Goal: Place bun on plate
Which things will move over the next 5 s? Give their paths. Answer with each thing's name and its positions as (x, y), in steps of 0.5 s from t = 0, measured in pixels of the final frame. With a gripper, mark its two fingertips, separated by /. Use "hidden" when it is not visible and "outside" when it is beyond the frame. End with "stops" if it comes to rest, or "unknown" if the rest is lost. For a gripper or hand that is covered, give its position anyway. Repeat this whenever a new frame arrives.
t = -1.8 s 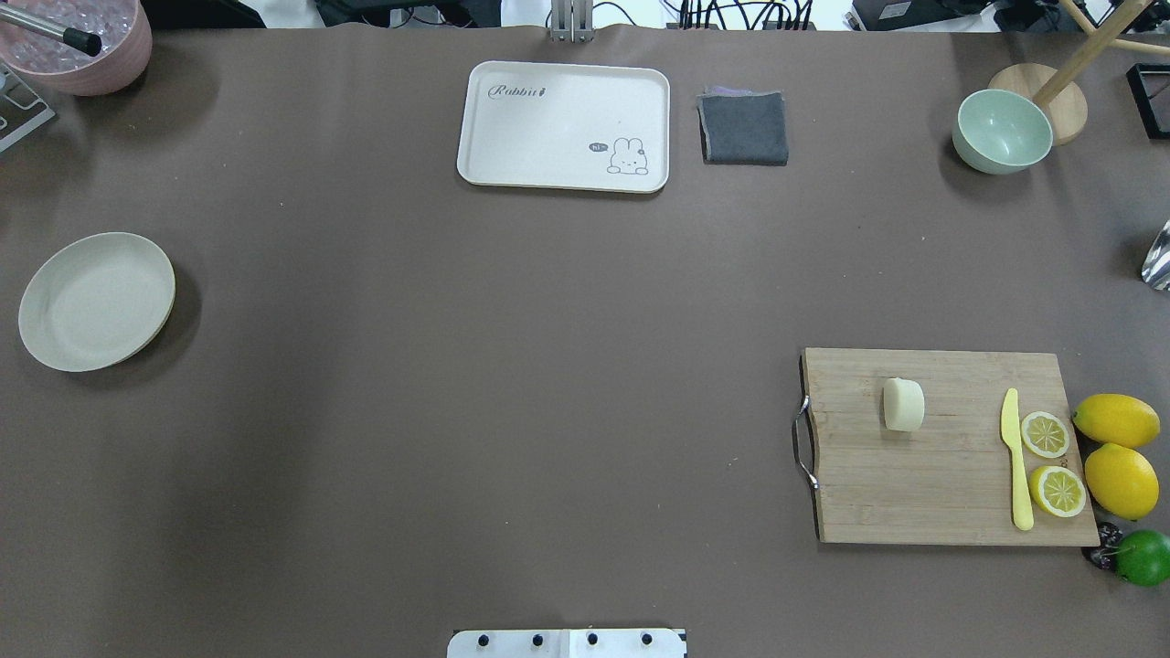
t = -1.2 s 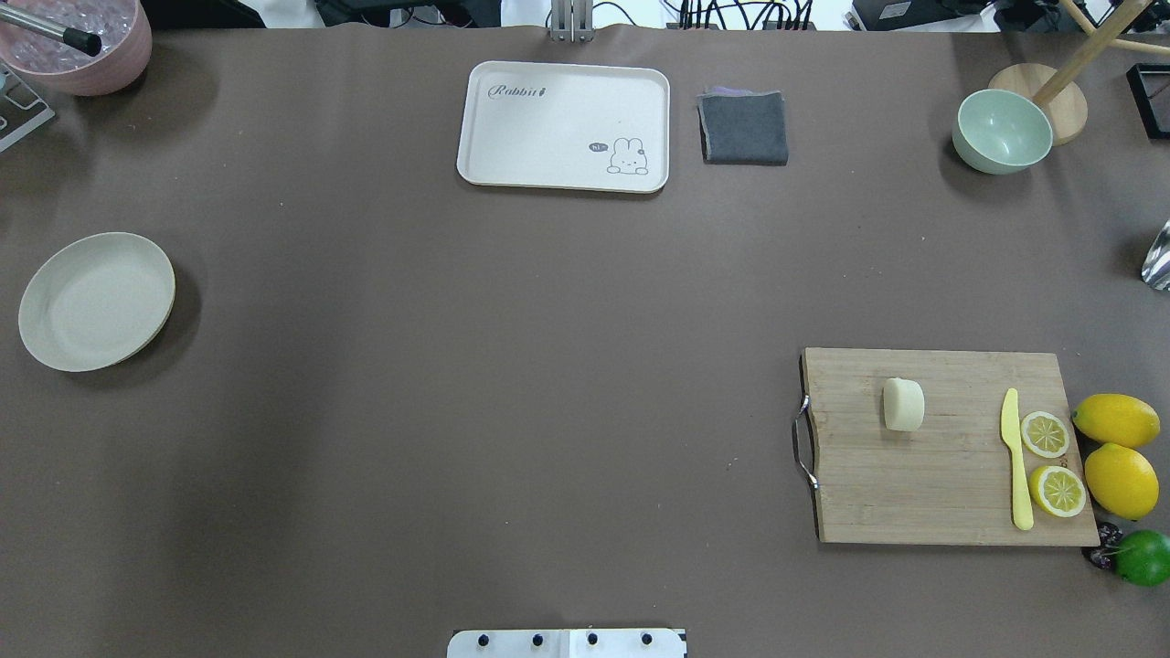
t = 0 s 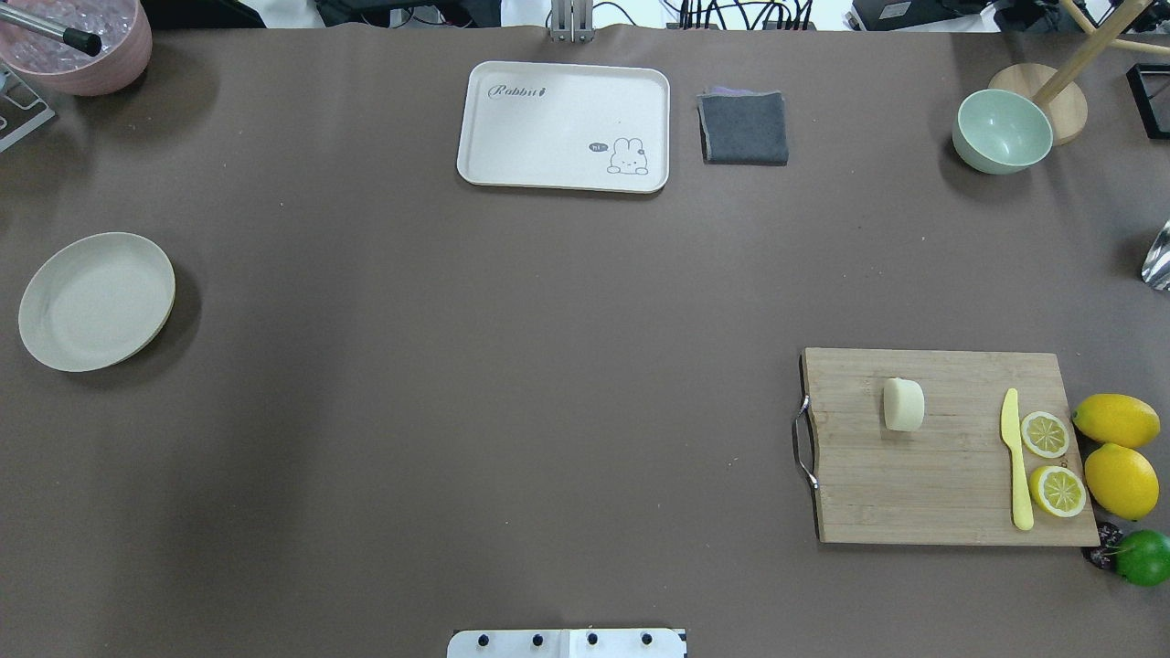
round cream plate: (97, 302) (97, 302) (97, 302) (97, 302) (97, 302) (97, 302) (97, 302) (97, 302) (97, 302) (159, 286) (309, 295)
robot's left gripper: outside outside outside outside outside/(41, 288) (1, 289)/(60, 297) (19, 295)/(76, 304) (12, 302)/(68, 309) (27, 305)/(58, 309) (81, 279)/(86, 280) (224, 290)/(227, 289)
robot's right gripper: outside outside outside outside outside outside outside outside outside outside (1053, 315)/(1113, 304)

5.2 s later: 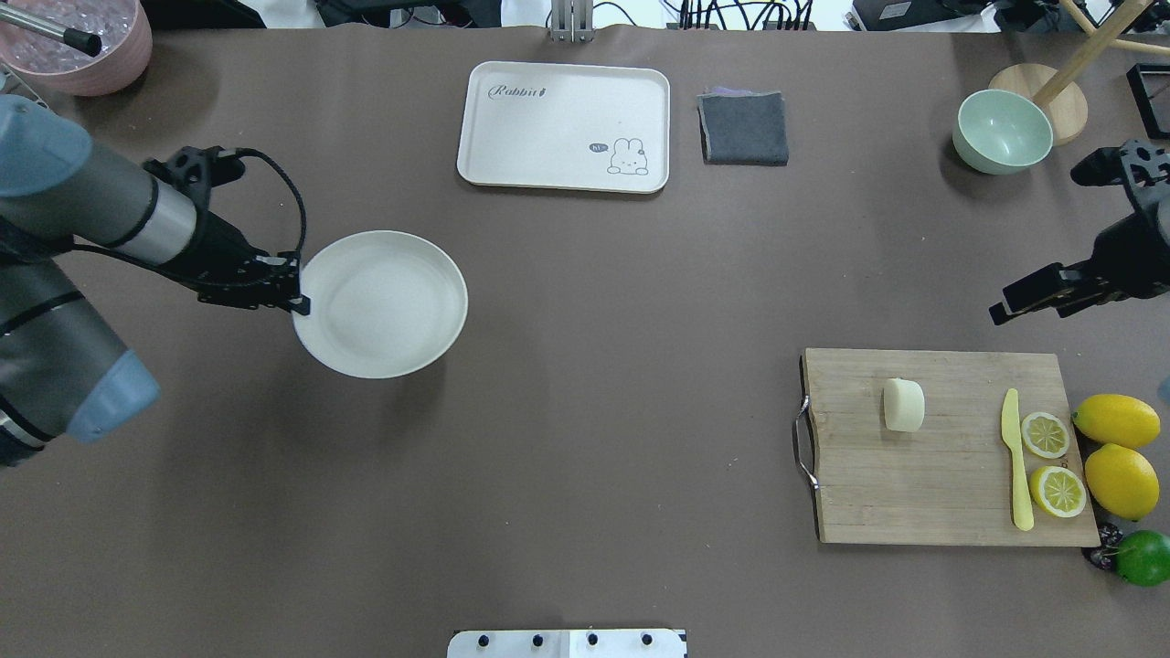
round cream plate: (380, 303) (484, 326) (549, 351) (556, 358) (567, 361) stops
white steamed bun: (903, 404) (903, 404) (903, 404) (903, 404) (903, 404) (904, 405) (896, 404) (769, 359) (628, 328) (578, 341) (559, 353)
robot's left gripper: (299, 306)/(302, 306) (425, 333)/(428, 333) (475, 356)/(479, 355) (488, 366)/(491, 365) (498, 367)/(501, 367) (486, 369)/(515, 362) (458, 362)/(521, 346) (327, 345)/(390, 331) (184, 326)/(248, 326) (156, 322)/(221, 324) (157, 321)/(222, 322)
robot's right gripper: (997, 316)/(1058, 308) (900, 343)/(964, 337) (884, 360)/(950, 356) (878, 373)/(944, 370) (870, 387)/(937, 384) (881, 398)/(932, 396) (879, 397)/(891, 396) (753, 344)/(763, 343) (615, 318)/(622, 318) (571, 334)/(577, 333) (557, 347)/(572, 346)

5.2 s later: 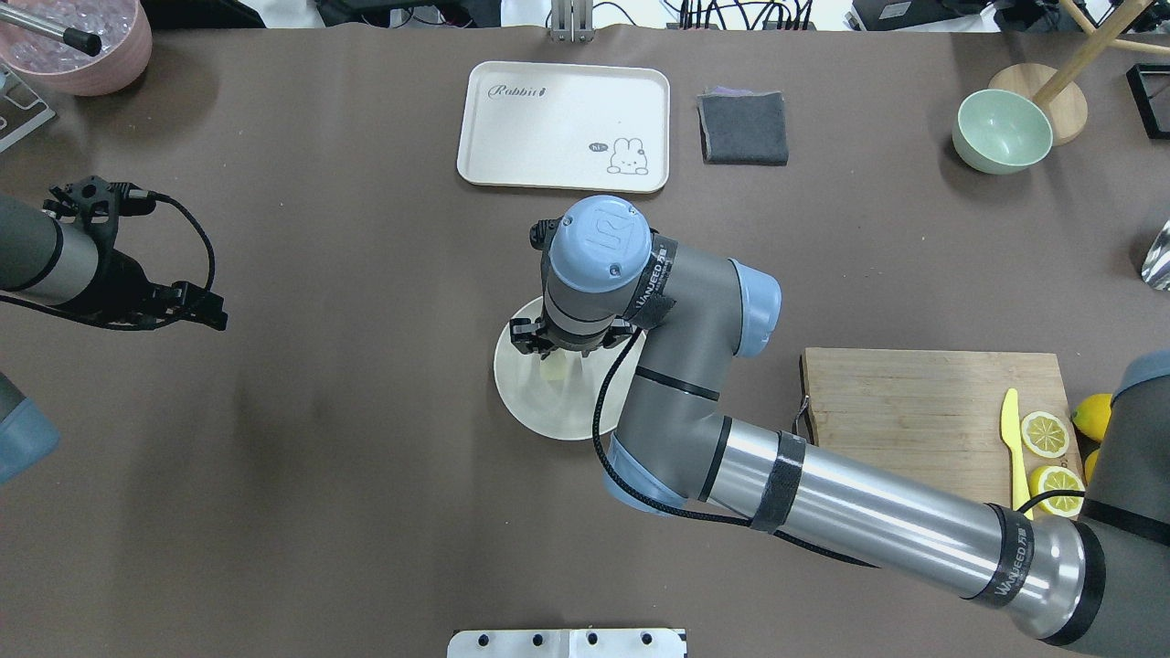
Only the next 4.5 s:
robot's left gripper: (158, 321)/(223, 322) (157, 321)/(222, 322) (142, 318)/(207, 318) (5, 305)/(72, 310) outside outside outside outside outside outside
robot's right gripper: (549, 351)/(578, 349) (532, 344)/(599, 340) (632, 311)/(701, 309) (921, 283)/(984, 264) outside outside outside outside outside outside

